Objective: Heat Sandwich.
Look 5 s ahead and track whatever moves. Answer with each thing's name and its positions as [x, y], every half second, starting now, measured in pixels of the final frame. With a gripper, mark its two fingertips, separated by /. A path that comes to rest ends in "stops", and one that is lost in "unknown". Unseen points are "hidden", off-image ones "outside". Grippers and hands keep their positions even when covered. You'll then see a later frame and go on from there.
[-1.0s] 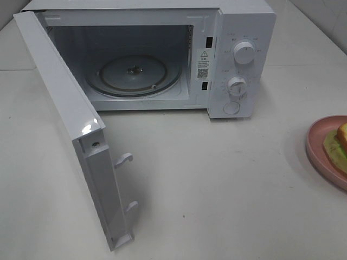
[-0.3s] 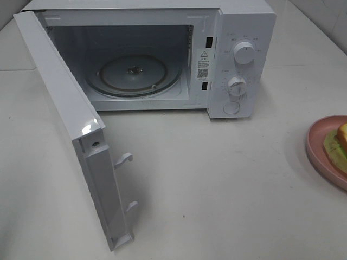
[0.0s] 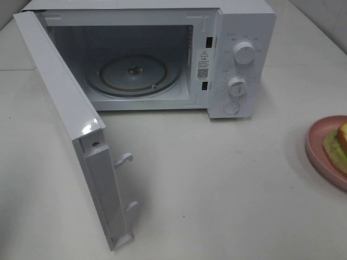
white microwave door: [66, 122] [66, 122] [66, 122] [66, 122] [66, 122] [76, 120] [104, 101] [122, 82] [125, 73] stops
black robot gripper: outside outside outside outside [17, 124]/[14, 92] [53, 125]/[47, 96] [91, 117]/[82, 88] [126, 102]/[113, 77] [159, 88]/[141, 67] [186, 79]/[164, 60] [195, 78]/[173, 61]

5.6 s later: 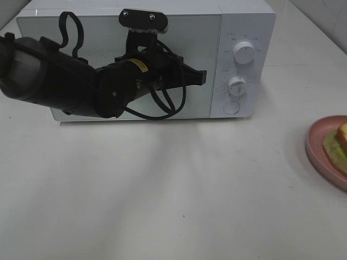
black robot gripper: [205, 77]/[183, 62] [203, 89]/[180, 71] [205, 105]/[188, 88] [203, 127]/[195, 110] [150, 132]/[143, 109] [65, 120]/[56, 92] outside outside outside outside outside

